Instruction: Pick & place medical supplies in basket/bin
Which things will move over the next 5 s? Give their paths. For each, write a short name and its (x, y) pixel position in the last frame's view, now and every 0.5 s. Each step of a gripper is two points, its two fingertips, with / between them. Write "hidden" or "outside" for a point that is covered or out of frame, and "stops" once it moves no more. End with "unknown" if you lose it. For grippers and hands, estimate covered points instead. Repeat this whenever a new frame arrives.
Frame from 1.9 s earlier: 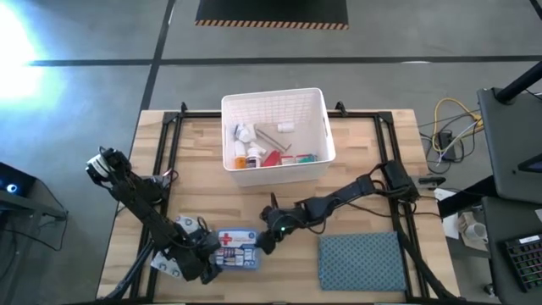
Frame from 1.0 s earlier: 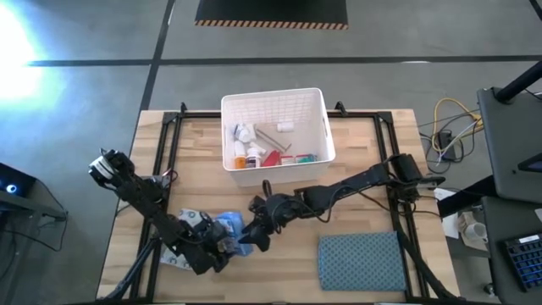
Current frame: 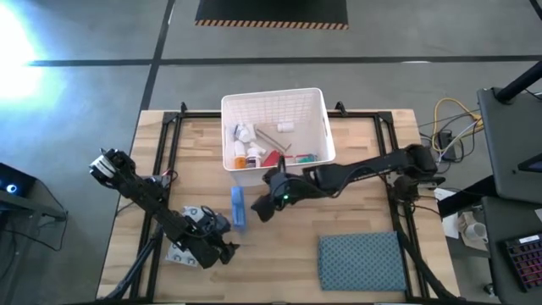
blue first aid kit box: (238, 208) (238, 208) (239, 208) (242, 205) (244, 201) (262, 184) (291, 160) (301, 151) stops
light grey patterned pouch: (187, 237) (187, 237) (187, 238) (184, 240) (179, 242) (177, 243) (176, 244) (175, 242) (174, 239) (198, 227) (243, 184)
robot's left gripper: (231, 230)/(240, 245) (233, 233)/(242, 247) (234, 232)/(243, 246) (231, 233)/(239, 248) (224, 235)/(233, 249) (226, 237)/(235, 251) (211, 222)/(223, 238) (176, 244)/(193, 255) (169, 245)/(186, 253) (185, 243)/(188, 244) (228, 194)/(228, 194)
robot's right gripper: (253, 207)/(261, 201) (235, 212)/(250, 203) (229, 211)/(245, 202) (243, 210)/(257, 200) (248, 207)/(254, 201) (261, 146)/(268, 142) (281, 129)/(293, 122) (297, 142)/(309, 129) (296, 141)/(306, 128) (299, 136)/(309, 123) (327, 112)/(338, 102)

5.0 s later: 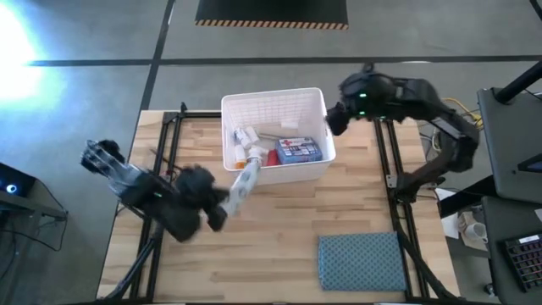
light grey patterned pouch: (243, 184) (257, 147) (262, 142) stops
robot's left gripper: (228, 194)/(228, 194) (249, 105)/(250, 106) (246, 140)/(249, 146) (227, 153)/(229, 156) (224, 169)/(223, 174) (204, 173)/(202, 178) (204, 177)/(202, 181) (210, 178)/(208, 183) (211, 172)/(210, 177) stops
robot's right gripper: (327, 112)/(338, 102) (349, 111)/(362, 103) (332, 151)/(340, 141) (372, 120)/(378, 108) (386, 154)/(386, 144) (378, 159)/(378, 150) (365, 166)/(362, 156) (359, 169)/(357, 159) (349, 179)/(346, 169) (343, 185)/(341, 175) (344, 184)/(342, 174)

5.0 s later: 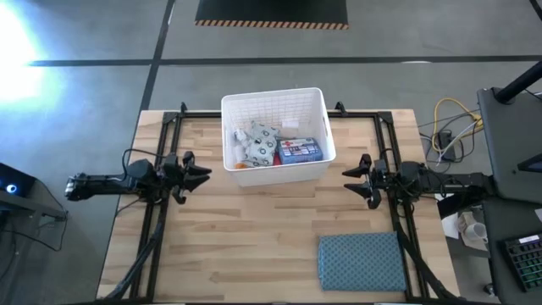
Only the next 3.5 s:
robot's left gripper: (212, 173)/(212, 177) (212, 162)/(212, 166) (216, 165)/(216, 168) (220, 169)/(220, 172) (221, 172)/(222, 175) stops

